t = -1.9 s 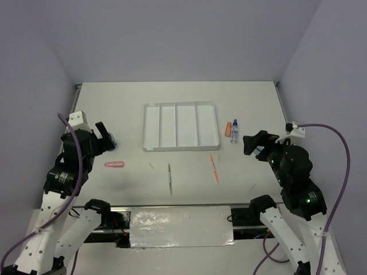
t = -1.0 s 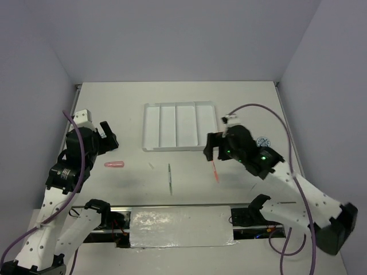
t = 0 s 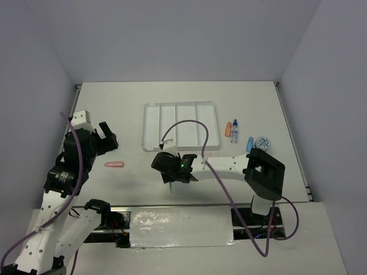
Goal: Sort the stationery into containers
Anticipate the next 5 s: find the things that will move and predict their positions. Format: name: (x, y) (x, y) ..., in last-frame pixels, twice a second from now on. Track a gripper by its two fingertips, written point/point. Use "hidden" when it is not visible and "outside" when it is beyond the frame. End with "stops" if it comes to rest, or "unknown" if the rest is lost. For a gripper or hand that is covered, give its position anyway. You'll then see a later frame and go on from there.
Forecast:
green pen: (170, 179) (171, 177) (174, 175) (183, 170) hidden hidden hidden hidden (196, 169) (180, 166) (167, 163)
clear pen cap: (151, 166) (151, 166) (151, 166) (151, 166) (151, 166) hidden hidden hidden hidden (153, 130) (156, 128)
robot's left gripper: (94, 141)/(115, 135) (95, 141)/(116, 135) (95, 141)/(116, 135) (124, 153)/(142, 147) (138, 164)/(155, 155) (141, 165)/(153, 159) (144, 167)/(152, 162) (147, 167)/(151, 165) (147, 167)/(148, 166) (151, 137)/(152, 136) (157, 128)/(158, 128)
robot's right gripper: (166, 176)/(175, 173) (168, 180)/(174, 178) (172, 180)/(172, 180) (182, 169)/(182, 169) (204, 167)/(204, 167) (207, 168)/(207, 168) (207, 168)/(207, 168) (207, 168)/(207, 168) (202, 170)/(202, 170) (181, 168)/(181, 168) (166, 165)/(166, 165)

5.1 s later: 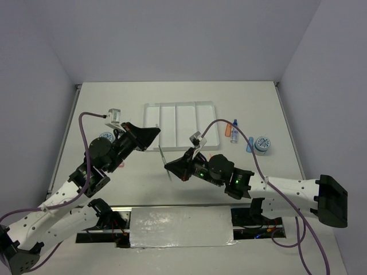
green pen: (165, 163) (167, 158) (169, 156) (170, 155) (170, 153) (169, 149) (170, 148) (170, 150) stops
clear pen cap: (158, 128) (159, 129) (163, 132) (164, 133) (165, 134) (164, 131) (163, 130) (165, 132) (166, 135) hidden hidden
robot's left gripper: (158, 129)/(159, 129) (160, 130)/(161, 130) (163, 133)/(164, 133) (164, 134)/(165, 134) (166, 136)/(166, 136) (166, 137)/(170, 139) (168, 141)/(169, 142) (170, 145)/(171, 146) (170, 141)/(175, 148) (164, 120)/(172, 127) (167, 125)/(174, 131)
robot's right gripper: (165, 165)/(165, 165) (167, 160)/(167, 160) (169, 158)/(169, 158) (170, 157)/(170, 157) (170, 154)/(170, 154) (169, 150)/(169, 150) (169, 148)/(169, 148) (164, 154)/(167, 150) (163, 154)/(164, 152) stops

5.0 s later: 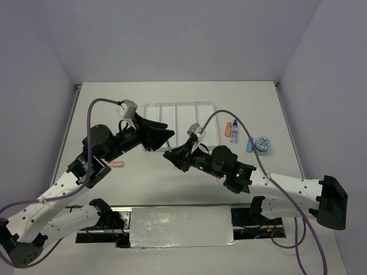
green pen: (171, 152) (171, 150) (169, 141) (165, 134) (165, 137) (166, 135) (171, 115) (167, 119) (161, 128) stops
clear pen cap: hidden hidden hidden hidden hidden (163, 119) (171, 99) hidden (161, 118) stops
robot's left gripper: (167, 125)/(174, 131) (172, 132)/(173, 133) (168, 125)/(169, 125) (165, 117)/(166, 117) (163, 118)/(165, 118) (121, 100)/(141, 96) (116, 136)/(138, 135) (110, 144)/(132, 142) (112, 144)/(133, 143) (119, 147)/(140, 146) (126, 149)/(147, 150)
robot's right gripper: (164, 153)/(165, 152) (164, 151)/(165, 150) (162, 141)/(163, 140) (158, 134)/(159, 133) (158, 138)/(159, 137) (159, 138)/(160, 138) (167, 117)/(168, 117) (165, 122)/(166, 122) (163, 125)/(173, 125) (205, 131)/(217, 132) (214, 153)/(224, 153)

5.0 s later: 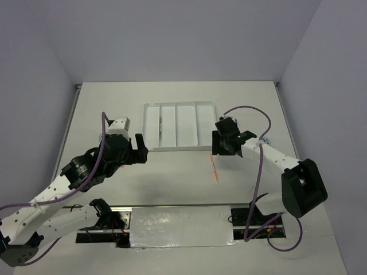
orange pen: (214, 168) (214, 168) (214, 168) (214, 168) (214, 168) (214, 168) (213, 167) (192, 177) (183, 165) (177, 162) (176, 162)
clear pen cap: (219, 158) (219, 158) hidden hidden hidden hidden hidden hidden (209, 135) (191, 134) (187, 133)
robot's left gripper: (126, 149)/(147, 150) (127, 151)/(148, 151) (129, 152)/(149, 153) (162, 159)/(181, 160) (198, 163)/(217, 161) (201, 165)/(217, 164) (205, 165)/(214, 165) (193, 171)/(195, 172) (186, 162)/(188, 163) (177, 157)/(177, 157) (177, 158)/(178, 159)
robot's right gripper: (214, 152)/(224, 152) (215, 158)/(222, 158) (220, 158)/(221, 158) (225, 146)/(226, 146) (239, 140)/(240, 140) (241, 138)/(242, 138) (239, 138)/(240, 139) (238, 138)/(239, 138) (211, 137)/(212, 137) (188, 134)/(188, 134) (186, 132)/(186, 132)

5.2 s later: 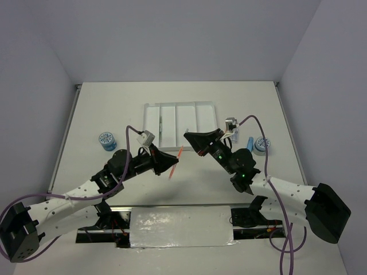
clear pen cap: (186, 132) (184, 135) (182, 138) (181, 138) (181, 138) (179, 140) stops
robot's left gripper: (177, 158)/(178, 159) (176, 157)/(177, 158) (176, 157)/(177, 158) (176, 157)/(177, 157) (175, 156)/(176, 156) (175, 154)/(175, 155) (174, 152)/(175, 153) (176, 153)/(176, 154) (176, 152)/(176, 153) (176, 149)/(180, 155) (181, 153)/(181, 155)
robot's right gripper: (185, 133)/(186, 132) (184, 135)/(184, 135) (181, 138)/(181, 138) (181, 138)/(181, 138) (181, 139)/(181, 138) (178, 141)/(178, 141) (177, 142)/(177, 141) (177, 144)/(177, 143) (174, 150)/(176, 147) stops

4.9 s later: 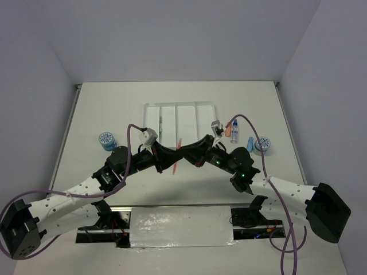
orange pen: (177, 157) (176, 157) (176, 157) (175, 157) (173, 158) (170, 159) (167, 159) (164, 157) (166, 151) (166, 141) (168, 110)
clear pen cap: (180, 142) (179, 141) hidden hidden hidden hidden hidden hidden hidden (168, 127) (167, 95)
robot's left gripper: (181, 153)/(181, 155) (180, 153)/(181, 155) (180, 154)/(181, 155) (179, 155)/(180, 156) (179, 153)/(180, 154) (175, 155)/(176, 157) (172, 156)/(173, 157) (168, 153)/(169, 154) (171, 147)/(171, 148) (169, 139)/(170, 140) (168, 103)/(170, 103)
robot's right gripper: (176, 149)/(176, 149) (174, 152)/(178, 144) (175, 141)/(178, 136) (176, 140)/(176, 139) (178, 141)/(178, 141) (174, 144)/(174, 144) (171, 144)/(171, 144) (167, 143)/(167, 143) (167, 135)/(168, 134) (183, 131)/(192, 124) (196, 134)/(206, 128)

